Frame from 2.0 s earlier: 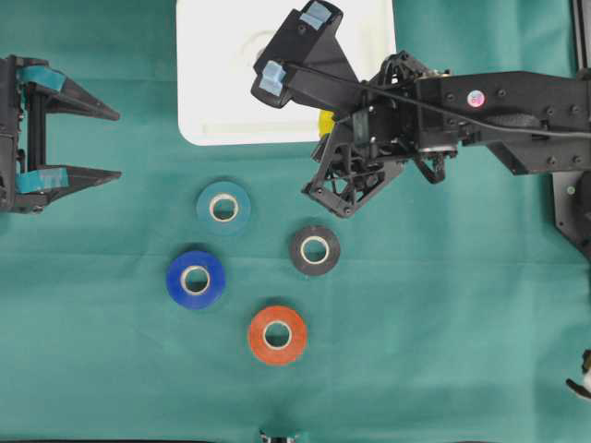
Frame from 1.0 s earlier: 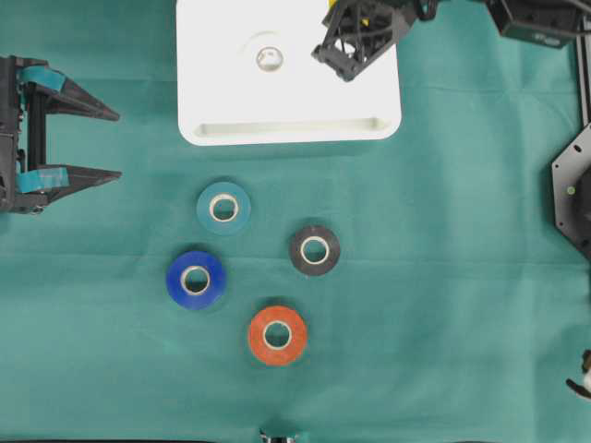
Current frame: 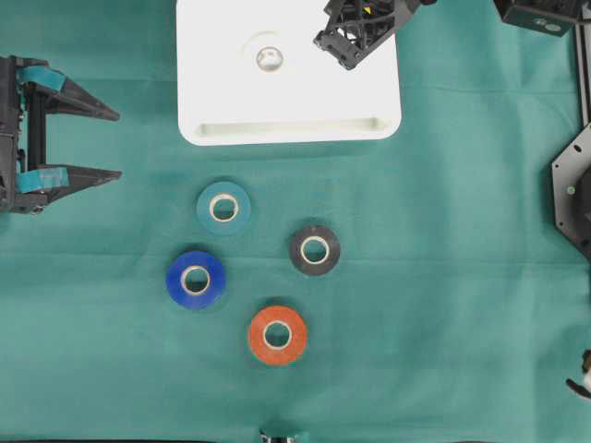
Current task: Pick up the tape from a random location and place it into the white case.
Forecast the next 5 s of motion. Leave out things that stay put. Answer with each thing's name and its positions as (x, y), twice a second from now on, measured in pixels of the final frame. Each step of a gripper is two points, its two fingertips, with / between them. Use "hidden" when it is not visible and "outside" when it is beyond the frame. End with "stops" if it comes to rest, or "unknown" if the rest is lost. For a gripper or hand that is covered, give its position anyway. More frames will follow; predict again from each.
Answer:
yellow tape roll: (360, 1) (349, 29) (341, 51) (344, 54) (344, 58) stops
robot's left gripper: (119, 113)/(120, 180) (119, 113)/(120, 180) (119, 113)/(120, 180) (119, 113)/(120, 180) (120, 113)/(120, 180) (120, 113)/(120, 180) (120, 113)/(120, 180) (117, 103)/(121, 169) stops
robot's right gripper: (337, 19)/(353, 1) (326, 53)/(340, 37) (318, 77)/(331, 62) (322, 77)/(335, 63) (314, 87)/(342, 56) (314, 79)/(351, 38) (349, 23)/outside (337, 44)/outside (308, 166)/(329, 98) (324, 165)/(343, 97) (396, 165)/(408, 94)

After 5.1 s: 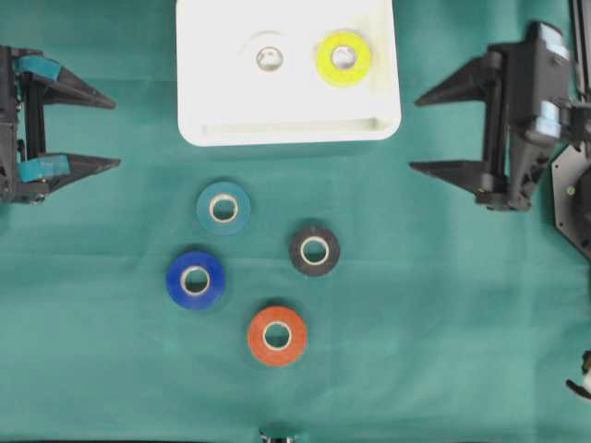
robot's left gripper: (116, 101)/(120, 168) (116, 101)/(120, 168) (116, 101)/(120, 167) (120, 129)/(116, 197) (120, 179)/(102, 248) (153, 181)/(135, 253) (262, 171)/(253, 243) (335, 181)/(327, 253) (347, 180)/(339, 252) (344, 182)/(338, 253) (339, 188)/(335, 257)
robot's right gripper: (411, 168)/(420, 99) (439, 191)/(440, 129) (443, 188)/(445, 129) stops

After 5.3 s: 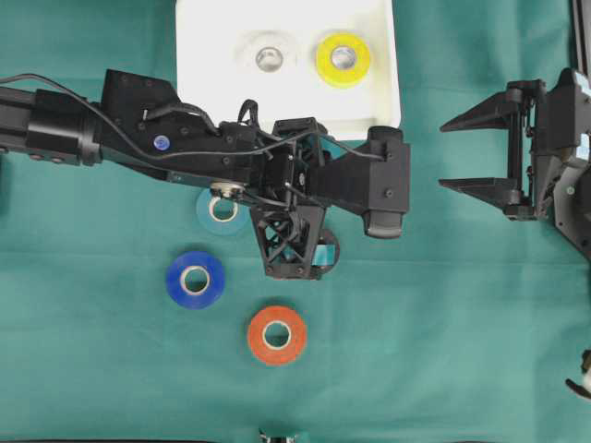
black tape roll: (315, 250) (315, 250) (315, 250) (315, 250) (315, 250) (315, 250) (315, 250) (315, 250) (313, 250) (314, 244) (322, 236)
robot's left gripper: (336, 188)/(332, 257) (337, 187)/(333, 256) (340, 189)/(337, 258) (333, 194)/(330, 256) (327, 203)/(324, 261) (326, 205)/(323, 261) (325, 207)/(322, 260) (323, 231)/(323, 242) (323, 231)/(322, 242) (321, 222)/(321, 234) (326, 209)/(325, 223)

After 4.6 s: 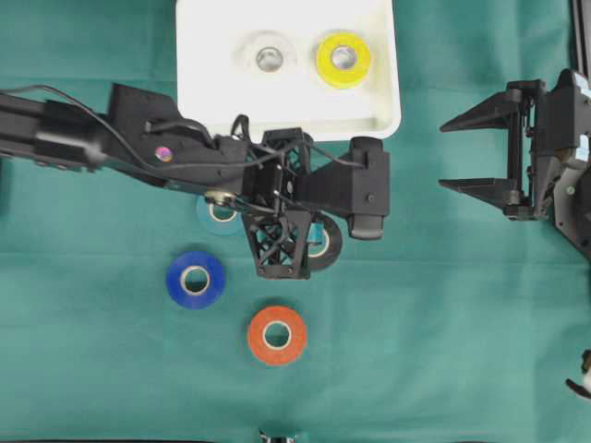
black tape roll: (315, 243) (324, 234) (324, 227) (324, 226) (323, 224) (292, 128) (244, 33) (240, 49) (230, 81) (230, 82) (228, 96)
robot's left gripper: (321, 219)/(321, 231) (330, 207)/(329, 221) (332, 198)/(331, 213) (332, 198)/(331, 213) (332, 198)/(331, 212) (300, 85)/(302, 99) (240, 2)/(246, 14) (237, 20)/(241, 32) (229, 56)/(233, 67) (229, 58)/(234, 68) (230, 72)/(234, 82)

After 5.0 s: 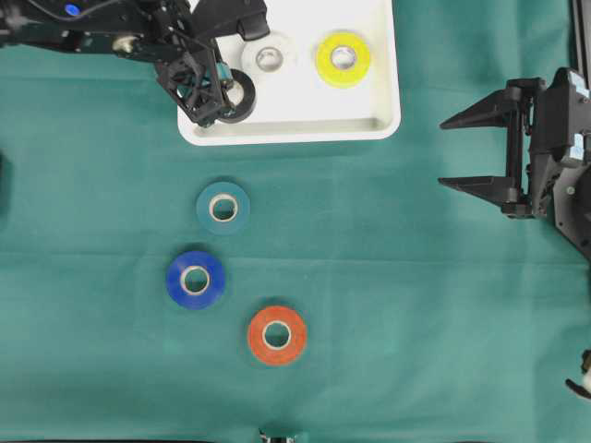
robot's left gripper: (230, 72)/(234, 82) (229, 78)/(233, 88) (226, 63)/(241, 102) (222, 57)/(243, 110) (214, 31)/(236, 92) (215, 21)/(234, 86) (246, 127)/(245, 199) (250, 144)/(246, 216) (215, 131)/(210, 207) (154, 113)/(148, 191) (156, 125)/(151, 198)

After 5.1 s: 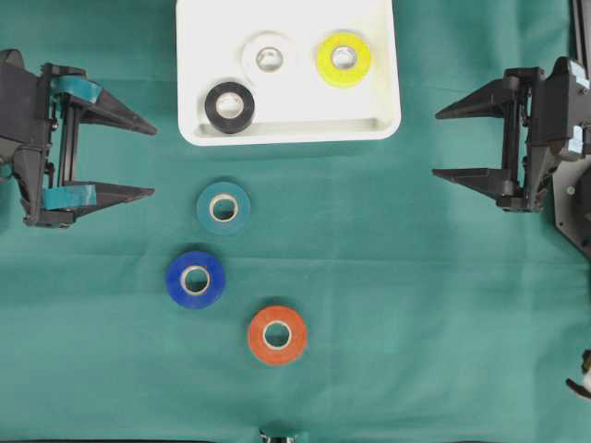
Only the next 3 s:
robot's left gripper: (157, 126)/(152, 199) (176, 125)/(171, 199) (186, 117)/(181, 194) (189, 110)/(184, 190) (188, 112)/(183, 191) (186, 112)/(181, 191) (187, 100)/(184, 178)
robot's right gripper: (438, 177)/(442, 116) (427, 167)/(430, 102) (418, 146)/(425, 76) (417, 139)/(425, 67) stops

